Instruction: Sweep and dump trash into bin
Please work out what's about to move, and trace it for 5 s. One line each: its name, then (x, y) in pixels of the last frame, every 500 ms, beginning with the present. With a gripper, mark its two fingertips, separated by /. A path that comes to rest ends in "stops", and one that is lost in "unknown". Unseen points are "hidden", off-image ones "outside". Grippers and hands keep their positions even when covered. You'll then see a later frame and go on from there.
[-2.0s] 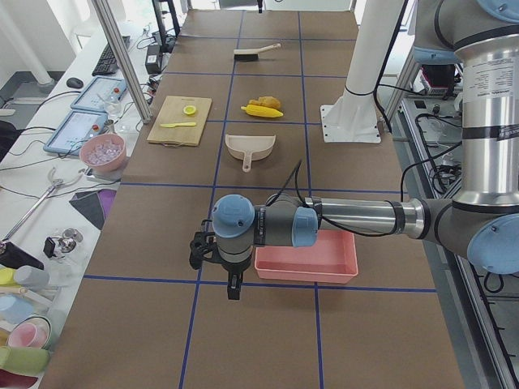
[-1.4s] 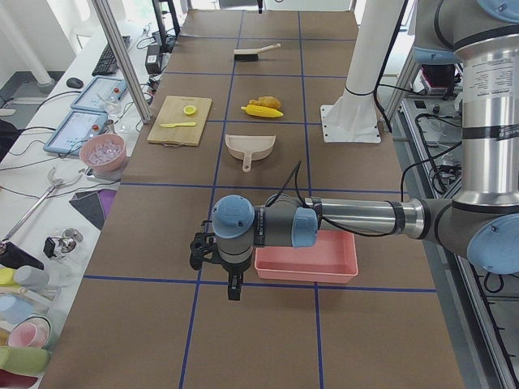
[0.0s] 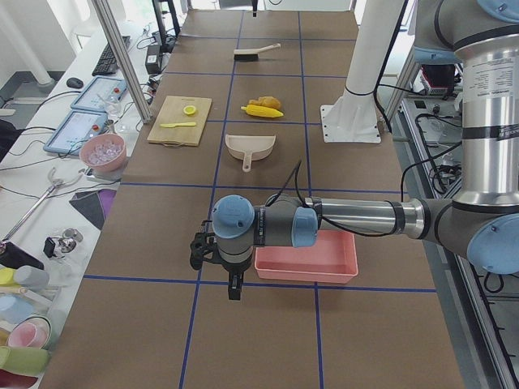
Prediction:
hand brush with black bristles: (252, 53) (252, 53) (252, 53) (252, 53) (252, 53) (252, 53) (252, 52) (249, 50) (246, 47) (244, 41) (242, 35)
robot's left gripper: (237, 293)/(241, 262) (235, 290)/(239, 259) (225, 261)/(232, 232) (211, 218)/(224, 194) (212, 180)/(230, 164) (232, 158)/(253, 150) (230, 152)/(252, 149) (235, 159)/(256, 158) (241, 163)/(261, 162) (238, 166)/(258, 165) (241, 163)/(253, 164)
robot's right gripper: (256, 18)/(256, 12) (261, 26)/(261, 20) (268, 42)/(269, 35) (272, 48)/(272, 40) (276, 51)/(276, 43) (275, 54)/(275, 47) (275, 54)/(275, 51) (275, 54)/(274, 51) (270, 49)/(270, 47) (264, 47)/(264, 44) (268, 41)/(267, 39)

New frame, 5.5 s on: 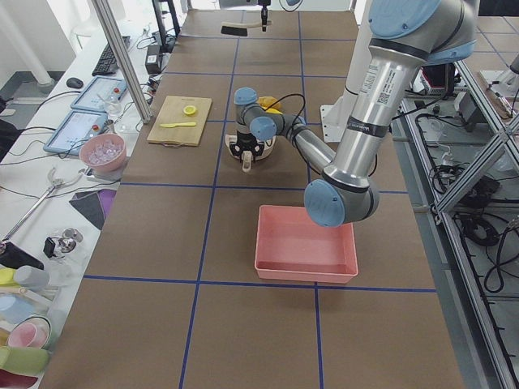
beige dustpan: (249, 149) (249, 149) (248, 148) (250, 143) (253, 136) (256, 130) stops
hand brush with black bristles: (240, 29) (242, 33) (245, 36) (251, 47) (258, 60) (265, 73) (269, 79) (274, 85) (276, 89) (278, 92) (278, 97)
robot's left gripper: (241, 162)/(254, 162) (242, 164)/(255, 164) (245, 165)/(252, 165) (244, 154)/(251, 154) (247, 143)/(254, 143) (252, 143)/(259, 143) stops
robot's right gripper: (265, 32)/(265, 31) (264, 29)/(264, 28) (270, 35)/(270, 35) (279, 52)/(280, 52) (288, 69)/(288, 69) (291, 71)/(291, 70) (297, 75)/(297, 75) (303, 84)/(303, 84) (308, 89)/(308, 89) (309, 93)/(309, 93) (306, 99)/(307, 99)

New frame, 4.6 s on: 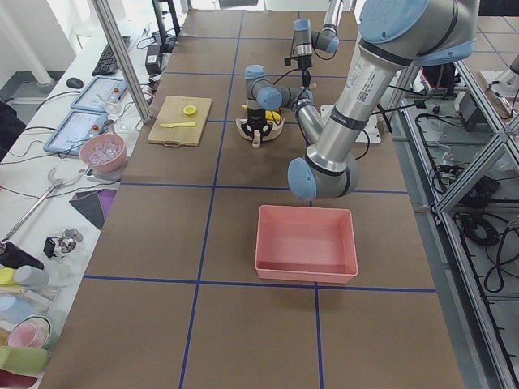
hand brush with black bristles: (278, 93) (277, 99) (276, 104) (274, 107) (273, 107) (263, 98) (251, 88) (251, 89) (255, 94) (255, 98) (253, 100)
yellow corn cob: (262, 113) (260, 116) (257, 119) (254, 122) (254, 122) (253, 123) (252, 124) (251, 125) (249, 125) (247, 125) (244, 127)
tan ginger root: hidden (254, 106) (253, 110) (253, 113) (253, 113) (253, 113) (252, 114) (252, 115) (252, 115) (250, 116) (248, 118)
robot's right gripper: (308, 95)/(309, 95) (306, 102)/(306, 101) (303, 109)/(303, 109) (302, 113)/(302, 113) (301, 115)/(301, 114) (291, 104)/(291, 104) (279, 88)/(280, 88) (280, 84)/(279, 84) (285, 90)/(284, 90) (282, 95)/(281, 94) (281, 96)/(280, 96)

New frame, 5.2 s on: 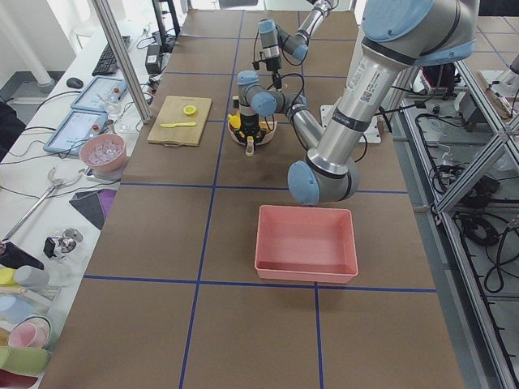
beige dustpan: (251, 134) (252, 135) (252, 137) (252, 137) (251, 137) (251, 136) (251, 136) (250, 136) (249, 135) (248, 132) (243, 123)
hand brush with black bristles: (252, 100) (250, 100) (248, 99) (247, 102) (247, 107) (247, 112) (248, 114) (244, 109) (239, 103) (235, 94) (232, 74)
yellow corn cob: (242, 127) (243, 129) (244, 131) (244, 132) (243, 131) (242, 130) (242, 130) (242, 130) (241, 129) (239, 126) (233, 116)
robot's right gripper: (281, 97)/(280, 96) (280, 97)/(279, 96) (277, 95)/(277, 94) (275, 98)/(275, 97) (275, 103)/(274, 102) (275, 108)/(275, 107) (278, 110)/(277, 109) (278, 112)/(278, 111) (274, 108)/(274, 108) (263, 91)/(263, 90) (248, 67)/(249, 67)

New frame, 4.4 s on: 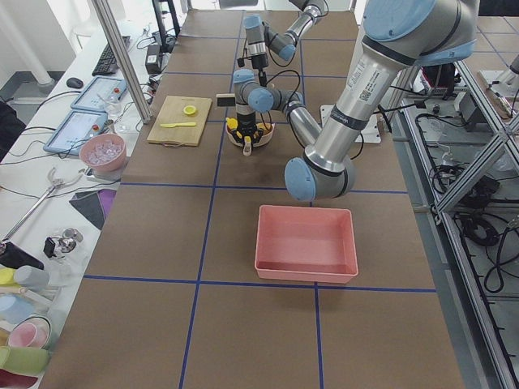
beige dustpan: (249, 135) (244, 125) (240, 115) (233, 108) (224, 101) (229, 112) (244, 134) (256, 154) (258, 168) (261, 181) (265, 192)
hand brush with black bristles: (236, 99) (233, 79) (230, 59) (227, 46) (223, 41) (229, 36) (241, 31) (252, 27) (258, 26) (263, 26) (261, 31)
yellow corn cob: (241, 129) (235, 118) (229, 108) (220, 99) (209, 91) (214, 102) (230, 123) (244, 144) (247, 160) (250, 175) (253, 186)
tan ginger root: hidden hidden (235, 96) (230, 92) (219, 84) (225, 94) (241, 116) (254, 136) (255, 151) (256, 164) (259, 174)
brown potato: (260, 128) hidden hidden hidden hidden hidden hidden (269, 141) (274, 154) (279, 167) (284, 175)
robot's left gripper: (245, 150)/(252, 150) (243, 147)/(250, 147) (240, 136)/(247, 136) (236, 129)/(243, 128) (223, 123)/(231, 122) (236, 139)/(244, 138) (257, 162)/(266, 161) (271, 180)/(280, 178) (278, 194)/(287, 191) (286, 208)/(295, 204) (292, 218)/(301, 214)
robot's right gripper: (266, 97)/(266, 96) (251, 73)/(252, 72) (250, 56)/(251, 55) (256, 49)/(256, 48) (251, 46)/(250, 45) (249, 37)/(248, 35) (260, 26)/(260, 24) (276, 23)/(276, 20) (283, 24)/(283, 21) (289, 25)/(288, 23) (285, 31)/(285, 29)

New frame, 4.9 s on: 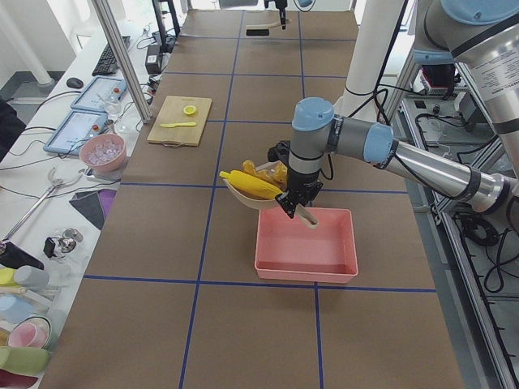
beige dustpan: (264, 190) (273, 197) (283, 204) (292, 211) (297, 220) (301, 231) (305, 248) (307, 255) (306, 251) (306, 247) (301, 246)
hand brush with black bristles: (262, 30) (259, 34) (256, 38) stops
yellow corn cob: (251, 185) (261, 191) (272, 197) (280, 203) (284, 211) (287, 222) (288, 239) (293, 250) (302, 252) (312, 254) (320, 252)
tan ginger root: (257, 173) (268, 179) (278, 184) (288, 191) (294, 200) (298, 211) (300, 229) (299, 237) (293, 231) (288, 226) (289, 227)
brown potato: (282, 173) (292, 181) (301, 188) (310, 195) (315, 204) (318, 210) hidden hidden hidden hidden hidden
robot's left gripper: (291, 216)/(299, 212) (302, 228)/(311, 224) (313, 236)/(323, 233) (315, 241)/(325, 237) (318, 248)/(328, 245) (321, 263)/(332, 261) (324, 281)/(336, 278) (318, 286)/(329, 283) (316, 272)/(327, 269) (316, 263)/(327, 259) (315, 263)/(327, 259)
robot's right gripper: (286, 30)/(286, 28) (280, 35)/(280, 33) (278, 40)/(278, 38) (277, 42)/(277, 40) (276, 43)/(276, 36) (269, 42)/(268, 35) (263, 33)/(261, 25) (254, 25)/(254, 17) (253, 17)/(254, 10) (251, 9)/(252, 2) (252, 9)/(253, 1)

